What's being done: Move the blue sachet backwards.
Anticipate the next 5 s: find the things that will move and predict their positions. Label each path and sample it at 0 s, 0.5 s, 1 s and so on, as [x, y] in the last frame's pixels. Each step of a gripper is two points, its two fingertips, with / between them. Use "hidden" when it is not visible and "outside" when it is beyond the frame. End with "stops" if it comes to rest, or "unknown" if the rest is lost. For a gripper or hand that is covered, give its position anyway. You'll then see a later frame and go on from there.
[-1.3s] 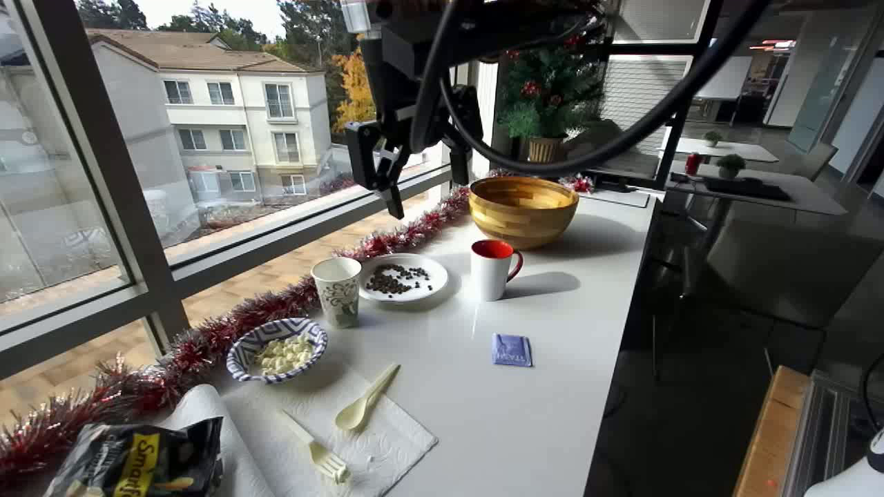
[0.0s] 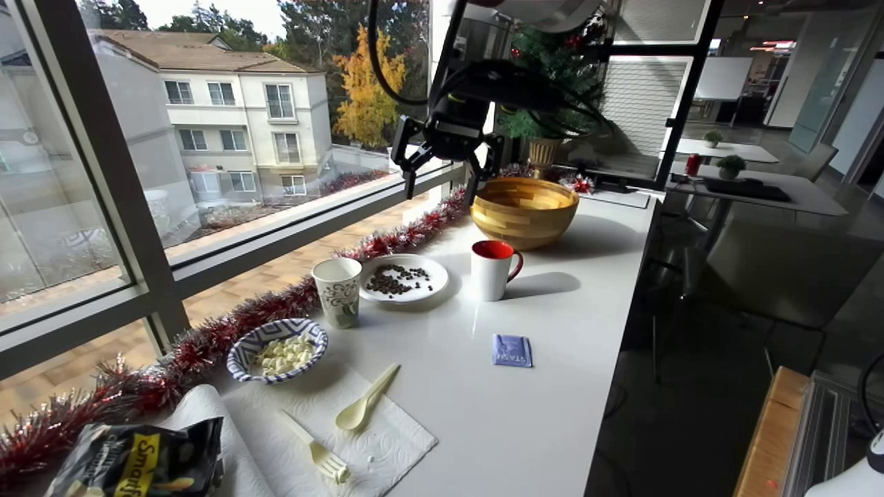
blue sachet: [512, 351] [512, 351] [512, 351] [512, 351] [512, 351] [512, 351] [512, 351] [512, 351] [512, 351] [505, 351] [494, 351]
gripper: [466, 202]/[411, 197] [501, 261]/[450, 253] [503, 267]/[452, 259] [518, 286]/[468, 280] [525, 313]/[477, 308] [521, 333]/[474, 330] [535, 343]/[487, 341] [537, 344]/[490, 343] [533, 346]/[486, 345] [524, 349]/[477, 348] [511, 347]/[465, 343]

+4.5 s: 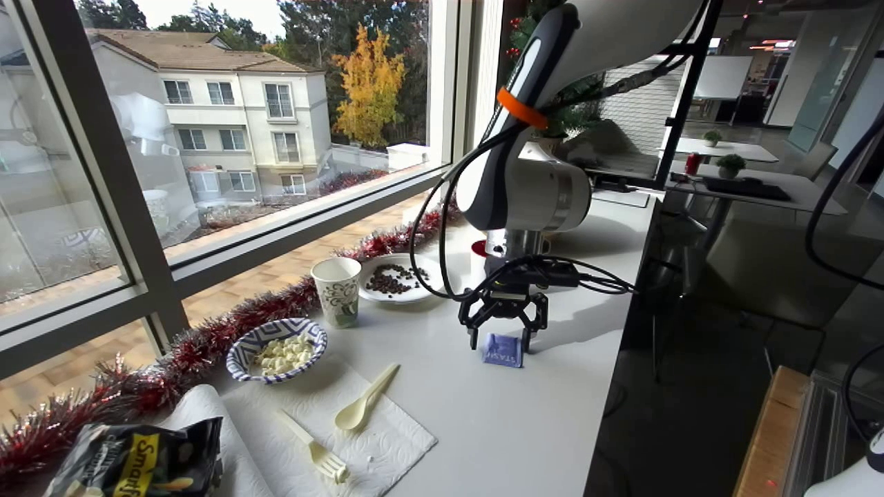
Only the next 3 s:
blue sachet: [504, 351] [494, 351] [475, 348] [456, 346] [438, 343] [426, 341] [416, 340]
gripper: [523, 349]/[476, 348] [511, 347]/[464, 343] [498, 347]/[452, 340] [481, 346]/[435, 333] [455, 345]/[412, 326] [436, 348]/[393, 328] [457, 344]/[413, 327]

